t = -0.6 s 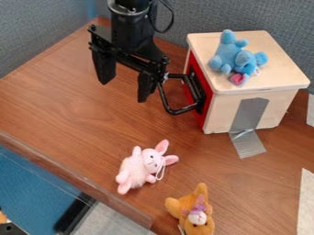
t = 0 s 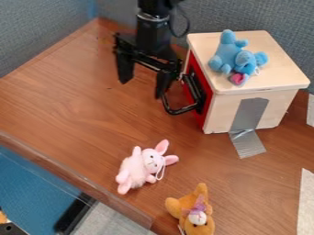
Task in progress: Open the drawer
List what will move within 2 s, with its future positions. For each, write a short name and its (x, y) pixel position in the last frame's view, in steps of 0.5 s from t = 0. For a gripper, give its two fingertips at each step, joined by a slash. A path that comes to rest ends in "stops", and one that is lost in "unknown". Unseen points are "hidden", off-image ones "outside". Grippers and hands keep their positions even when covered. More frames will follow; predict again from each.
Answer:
wooden drawer with red front: (221, 90) (221, 90) (221, 90) (205, 90) (180, 89)
black robot gripper: (124, 83)/(158, 98) (137, 84)/(169, 96) (143, 92)/(170, 101) (131, 96)/(149, 102) (105, 96)/(117, 100)

